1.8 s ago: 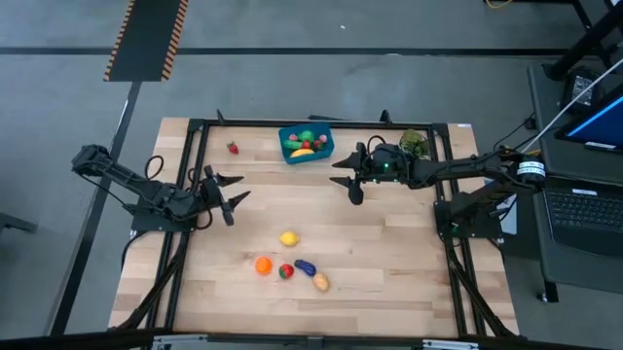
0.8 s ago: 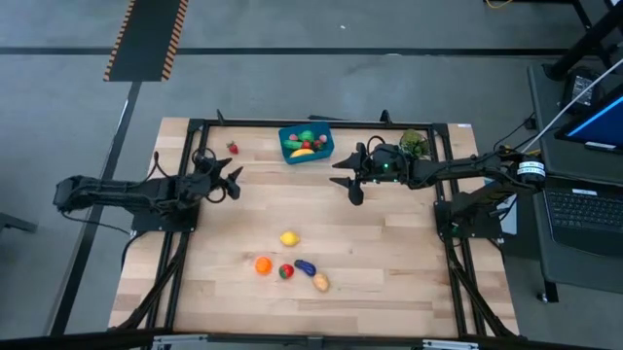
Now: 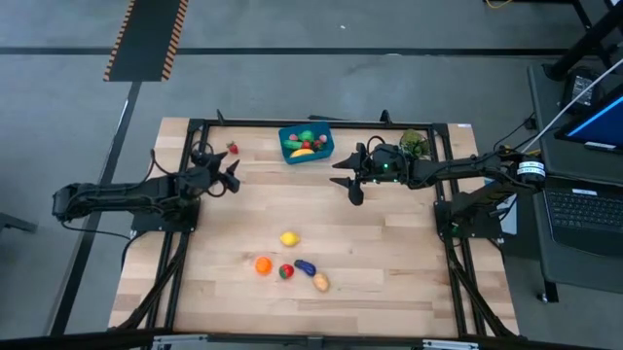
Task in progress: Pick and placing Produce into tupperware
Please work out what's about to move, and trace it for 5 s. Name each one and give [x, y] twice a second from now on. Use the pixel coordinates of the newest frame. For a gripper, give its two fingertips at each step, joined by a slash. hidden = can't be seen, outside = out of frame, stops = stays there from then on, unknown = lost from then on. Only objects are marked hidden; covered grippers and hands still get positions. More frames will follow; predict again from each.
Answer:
robot's left gripper: [229, 153]/[239, 161] [229, 142]/[240, 149] [226, 143]/[238, 147] [228, 148]/[240, 150] [225, 154]/[237, 153] [230, 151]/[242, 150] [228, 151]/[239, 148] [229, 150]/[240, 148] [228, 150]/[240, 147] [229, 154]/[240, 151] [231, 149]/[242, 145]

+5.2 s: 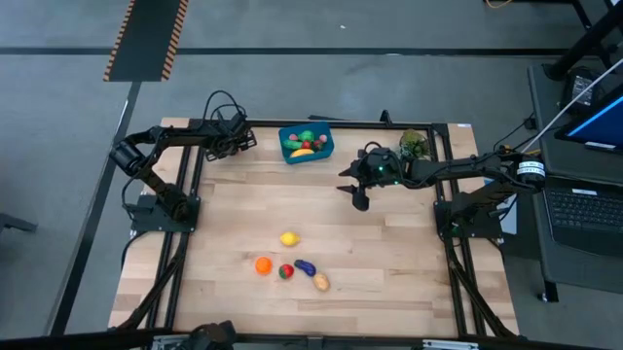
small red strawberry: hidden hidden hidden hidden hidden [254, 152] [247, 164] [252, 175] [257, 174] [266, 163] [279, 155]
robot's left gripper: [230, 150]/[241, 146] [228, 151]/[237, 149] [229, 152]/[236, 151] [242, 154]/[249, 155] [254, 152]/[261, 154] [260, 150]/[265, 154] [249, 164]/[253, 169] [260, 179]/[262, 185] [263, 176]/[265, 183] [268, 161]/[272, 166] [282, 151]/[287, 156]

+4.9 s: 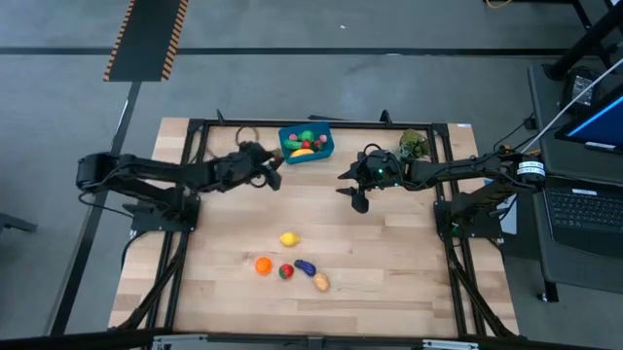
small red strawberry: [275, 156] [292, 151] [308, 147] [315, 144] [315, 143] [316, 143] [316, 142] hidden hidden hidden hidden
robot's left gripper: [279, 153]/[284, 158] [292, 142]/[297, 147] [298, 145]/[302, 151] [306, 139]/[310, 146] [308, 137]/[312, 143] [312, 130]/[315, 136] [314, 128]/[318, 133] [318, 132]/[322, 137] [322, 134]/[325, 139] [322, 138]/[325, 143] [321, 144]/[324, 150]

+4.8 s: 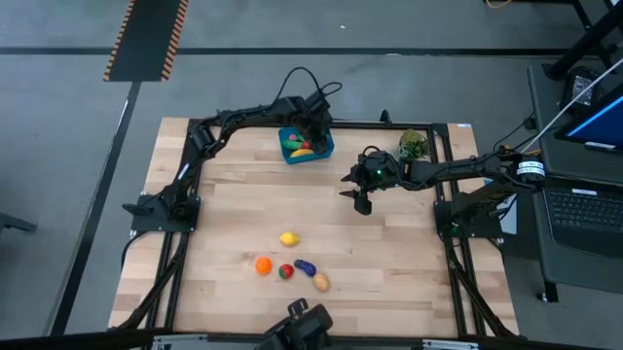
robot's left gripper: [322, 141]/[325, 146] [322, 144]/[325, 149] [318, 142]/[323, 151] [320, 118]/[324, 130] [312, 129]/[314, 143] [283, 168]/[283, 183] [273, 195]/[271, 210] [271, 200]/[269, 214] [270, 189]/[271, 204] stops

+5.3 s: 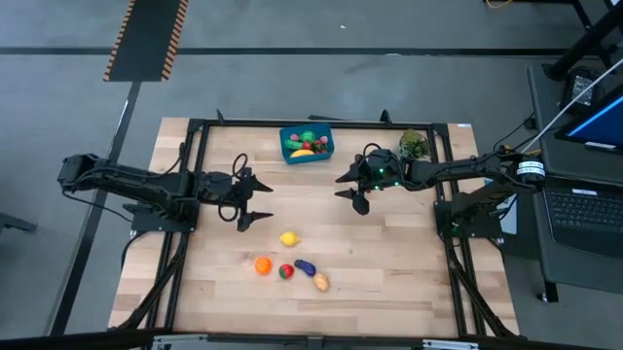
robot's left gripper: [273, 191]/[273, 214] [288, 201]/[288, 223] [307, 204]/[303, 229] [303, 207]/[300, 230] [296, 214]/[295, 237] [294, 225]/[293, 248] [292, 227]/[292, 249] [289, 228]/[290, 249] [289, 227]/[290, 248] [291, 230]/[292, 244] [293, 230]/[293, 242]

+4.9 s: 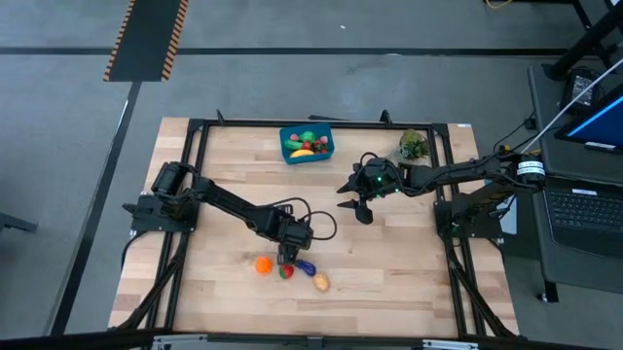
yellow lemon: hidden hidden hidden [268, 196] [273, 196] [276, 195] [280, 186] [285, 176] [292, 162] [298, 145] [301, 134]
robot's left gripper: [293, 230]/[294, 242] [287, 224]/[286, 236] [272, 190]/[273, 203] [268, 190]/[271, 202] [279, 191]/[280, 204] [284, 188]/[283, 201] [285, 191]/[283, 204] [285, 173]/[287, 185] [296, 156]/[299, 168] [305, 139]/[309, 150] [305, 132]/[308, 142]

